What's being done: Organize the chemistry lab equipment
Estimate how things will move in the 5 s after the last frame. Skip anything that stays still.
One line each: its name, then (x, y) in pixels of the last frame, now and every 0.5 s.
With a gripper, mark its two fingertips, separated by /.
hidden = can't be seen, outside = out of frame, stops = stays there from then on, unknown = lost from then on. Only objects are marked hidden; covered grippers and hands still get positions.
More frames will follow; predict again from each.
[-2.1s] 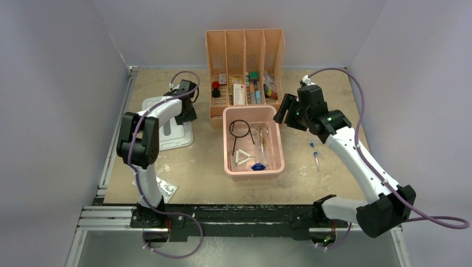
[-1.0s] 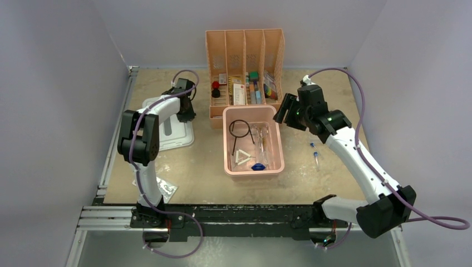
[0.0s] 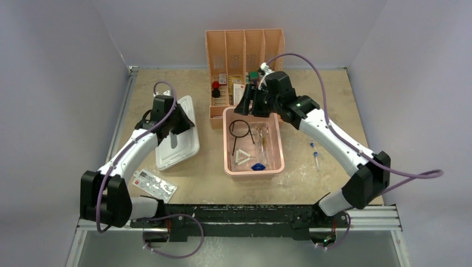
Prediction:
white plastic lid: (175, 133) (181, 133) (182, 132) (188, 131) (205, 126) (232, 115) (246, 125) (250, 130) (251, 138) stops
robot's left gripper: (190, 126)/(193, 124) (193, 126)/(195, 125) (194, 125)/(196, 124) (193, 126)/(195, 124) (181, 95)/(193, 89) (186, 100)/(198, 91) (211, 118)/(221, 110) (212, 121)/(223, 113) (217, 130)/(228, 122) stops
robot's right gripper: (235, 111)/(248, 112) (199, 113)/(211, 113) (191, 114)/(204, 116) (192, 117)/(194, 117) (205, 98)/(207, 98) (245, 88)/(246, 89) (261, 107)/(262, 108) (271, 114)/(271, 115) (278, 121)/(282, 125) (280, 123)/(292, 128) (273, 131)/(287, 133)

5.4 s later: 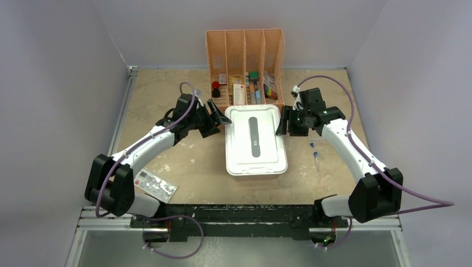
white plastic lid: (255, 139) (256, 139) (241, 139) (229, 140) stops
pink plastic bin: (255, 142) (256, 142) (241, 142) (229, 143) stops
blue-capped test tube: (316, 161) (316, 161) (316, 161) (316, 161) (316, 161) (316, 161) (316, 161) (316, 161) (316, 161) (314, 160) (306, 159)
robot's left gripper: (220, 130)/(231, 121) (221, 132)/(231, 125) (210, 128)/(218, 124) (195, 128)/(205, 123) (191, 114)/(206, 109) (202, 102)/(215, 100) (209, 104)/(222, 102) (213, 96)/(226, 94) (214, 93)/(226, 90) (213, 88)/(226, 84) (218, 88)/(229, 83)
robot's right gripper: (278, 133)/(290, 134) (276, 134)/(282, 134) (262, 134)/(265, 135) (249, 134)/(257, 135) (274, 113)/(287, 116) (310, 145)/(322, 150) (309, 154)/(321, 160) (307, 152)/(321, 161) (308, 152)/(320, 161) (310, 155)/(318, 161) (308, 157)/(310, 158)

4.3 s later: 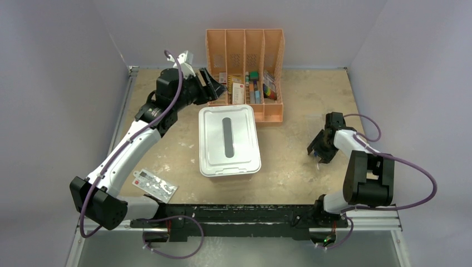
blue-capped test tube: (316, 161) (309, 159) (302, 153) (298, 134) (291, 109) (287, 101) (285, 101) (282, 104) (279, 108) stops
robot's left gripper: (213, 91)/(226, 87) (216, 87)/(228, 82) (220, 90)/(231, 86) (229, 92)/(241, 89) (263, 106)/(274, 105) (280, 110)/(286, 110) (283, 109)/(284, 109) (279, 115)/(280, 116) (275, 116)/(277, 117) stops
robot's right gripper: (309, 154)/(318, 161) (311, 157)/(314, 159) (301, 155)/(302, 155) (301, 126)/(302, 127) (293, 102)/(294, 103) (286, 96)/(286, 97) (284, 98)/(285, 99) (280, 96)/(286, 103) (281, 102)/(284, 106) (280, 101)/(282, 104) (279, 101)/(281, 103)

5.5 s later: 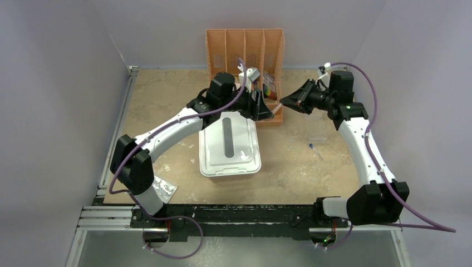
robot's left gripper: (263, 110)/(273, 115) (213, 86)/(231, 85) (178, 94)/(195, 86) (173, 114)/(188, 103) (175, 117)/(190, 106) stops
robot's right gripper: (282, 101)/(283, 102) (319, 101)/(320, 101) (318, 103)/(319, 103) (313, 103)/(314, 104) (313, 106)/(314, 106) (311, 108)/(313, 109) (309, 103)/(310, 104) (308, 102)/(310, 102) (307, 102)/(310, 103) (302, 106)/(308, 107) (304, 99)/(315, 101)

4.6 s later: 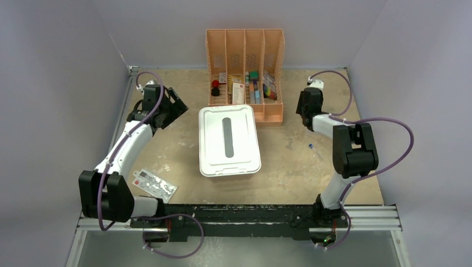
robot's left gripper: (173, 119)/(187, 108) (172, 119)/(186, 108) (172, 119)/(186, 108) (172, 120)/(186, 109) (171, 120)/(186, 109) (171, 120)/(186, 109) (171, 121)/(185, 109) (171, 121)/(185, 109) (171, 120)/(185, 109) (171, 120)/(185, 109) (166, 110)/(182, 100)
robot's right gripper: (302, 107)/(309, 108) (306, 97)/(315, 99) (305, 99)/(313, 100) (305, 100)/(310, 101) (307, 101)/(311, 101) (308, 100)/(312, 100) (308, 99)/(310, 99) (308, 102)/(310, 103) (309, 106)/(311, 106) (304, 104)/(318, 105) (324, 107)/(337, 114)

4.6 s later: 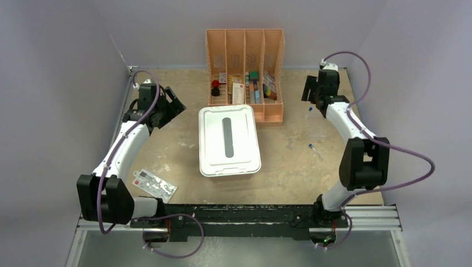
blue-capped test tube: (315, 152) (315, 152) (315, 152) (315, 152) (314, 153) (313, 151) (308, 147) (297, 124) (289, 110) (286, 113) (282, 116)
robot's left gripper: (170, 118)/(185, 107) (166, 105)/(183, 95) (169, 102)/(186, 94) (170, 101)/(188, 93) (170, 100)/(188, 93) (173, 100)/(190, 93) (182, 95)/(197, 87) (241, 101)/(255, 97) (279, 112)/(291, 112) (288, 115)/(289, 115) (279, 122)/(280, 123)
robot's right gripper: (307, 95)/(322, 98) (324, 124)/(337, 131) (310, 147)/(323, 153) (307, 147)/(319, 151) (311, 148)/(315, 150) (310, 148)/(313, 149) (308, 141)/(309, 142) (299, 116)/(300, 117) (291, 103)/(292, 104) (288, 102)/(290, 106) (285, 104)/(289, 110)

